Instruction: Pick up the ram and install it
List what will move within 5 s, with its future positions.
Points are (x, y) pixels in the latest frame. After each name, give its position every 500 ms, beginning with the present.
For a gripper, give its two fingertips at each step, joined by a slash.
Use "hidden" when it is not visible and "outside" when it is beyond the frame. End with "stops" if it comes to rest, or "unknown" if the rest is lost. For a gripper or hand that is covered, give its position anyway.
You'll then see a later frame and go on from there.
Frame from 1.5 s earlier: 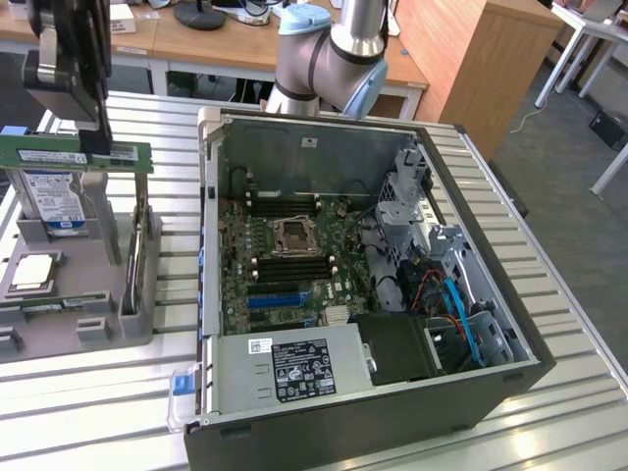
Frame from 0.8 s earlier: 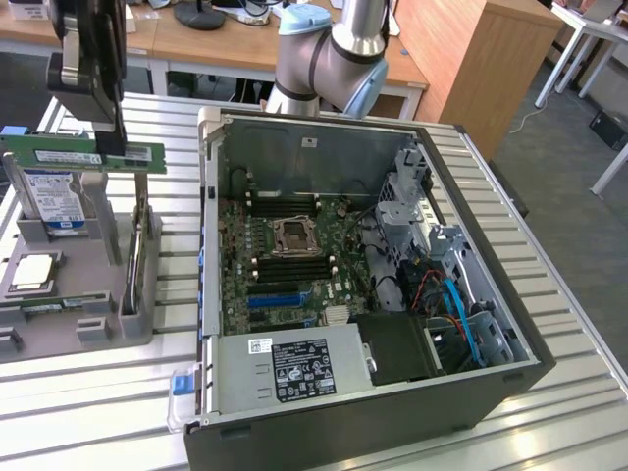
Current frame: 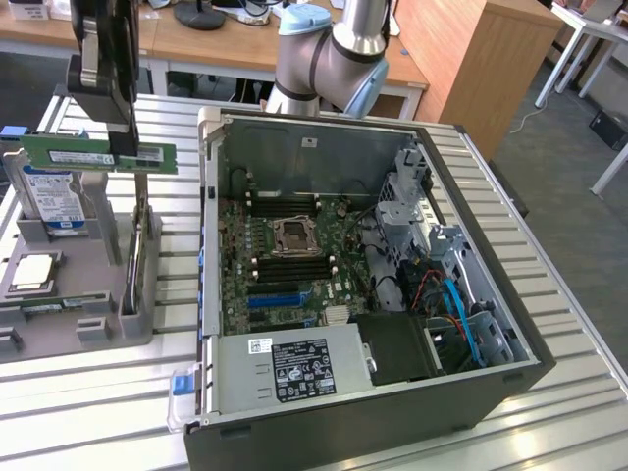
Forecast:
green RAM stick: (100, 155) (113, 155) (126, 156) (139, 156) (152, 157) (167, 157) (183, 158) (200, 158) (217, 159) (234, 160) (251, 160)
black robot gripper: (124, 155)/(126, 150) (137, 156)/(138, 151) (150, 156)/(151, 151) (162, 157)/(164, 152) (175, 158)/(176, 153) (190, 159)/(191, 154) (206, 159)/(207, 155) (222, 160)/(223, 155) (239, 161)/(240, 156) (255, 162)/(256, 157) (272, 162)/(272, 158)

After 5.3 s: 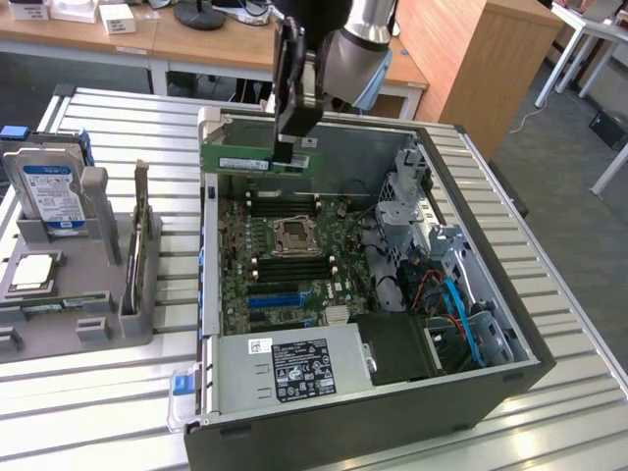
green RAM stick: (261, 161) (277, 162) (292, 163) (301, 163) (309, 164) (316, 165) (321, 165) (322, 165) (322, 164) (320, 156) (318, 150)
black robot gripper: (282, 163)/(282, 158) (298, 163)/(297, 158) (314, 164)/(313, 159) (323, 164)/(322, 159) (330, 165)/(329, 160) (338, 165)/(337, 161) (343, 166)/(342, 161) (344, 166)/(343, 161) (344, 164)/(343, 159) (341, 157)/(340, 152) (339, 151)/(338, 146)

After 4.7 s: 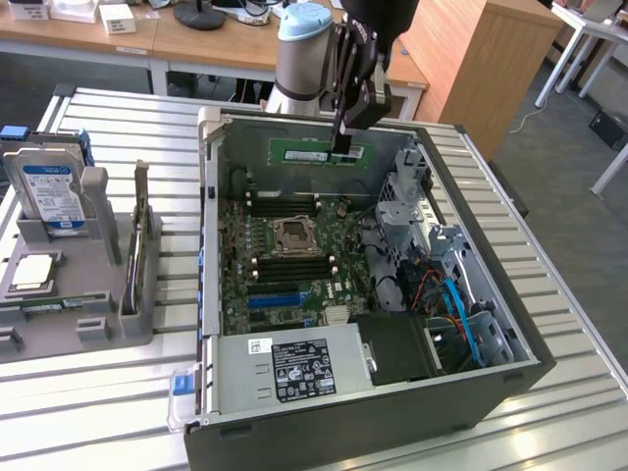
green RAM stick: (319, 153) (317, 147) (316, 141) (314, 136) (313, 140) (313, 147) (311, 153) (310, 159) (308, 166) (308, 170) (308, 172)
black robot gripper: (341, 154)/(339, 149) (339, 148)/(338, 144) (337, 142)/(336, 138) (335, 137)/(334, 133) (333, 140)/(332, 137) (332, 147)/(331, 143) (331, 153)/(330, 149) (329, 160)/(328, 156) (328, 166)/(327, 162) (327, 170)/(326, 166) (327, 172)/(326, 168)

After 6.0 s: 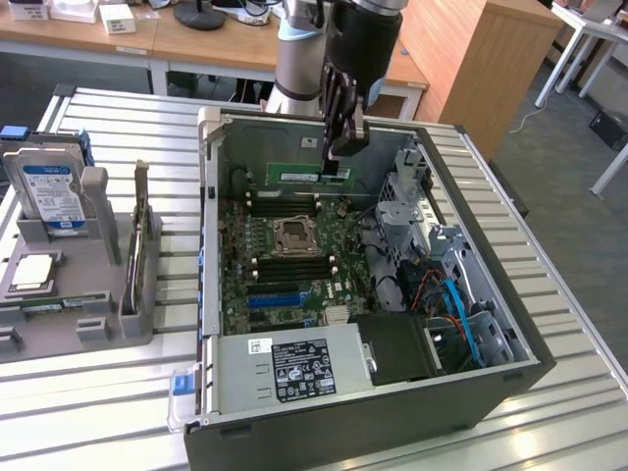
green RAM stick: (311, 176) (310, 182) (309, 186) (309, 186) (309, 186) (309, 186) (308, 189) (307, 195) (306, 200) (305, 203) (304, 207)
black robot gripper: (330, 176)/(329, 172) (328, 182)/(327, 178) (328, 186)/(327, 183) (328, 186)/(327, 183) (327, 186)/(326, 182) (327, 186)/(326, 182) (326, 189)/(325, 185) (325, 195)/(324, 191) (323, 200)/(322, 196) (323, 204)/(322, 200) (322, 208)/(321, 204)

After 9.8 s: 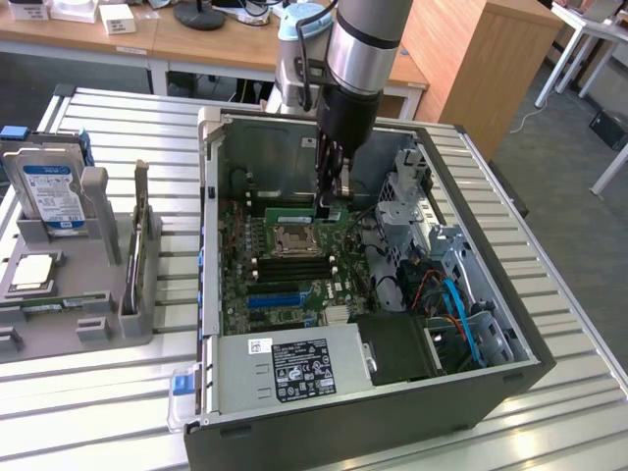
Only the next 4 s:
green RAM stick: (305, 218) (305, 220) (304, 222) (304, 223) (303, 225) (303, 226) (303, 227) stops
black robot gripper: (322, 219)/(321, 215) (321, 221)/(320, 217) (321, 222)/(320, 219) (320, 224)/(319, 220) (320, 226)/(319, 222) (320, 226)/(319, 222) (320, 227)/(319, 223) stops

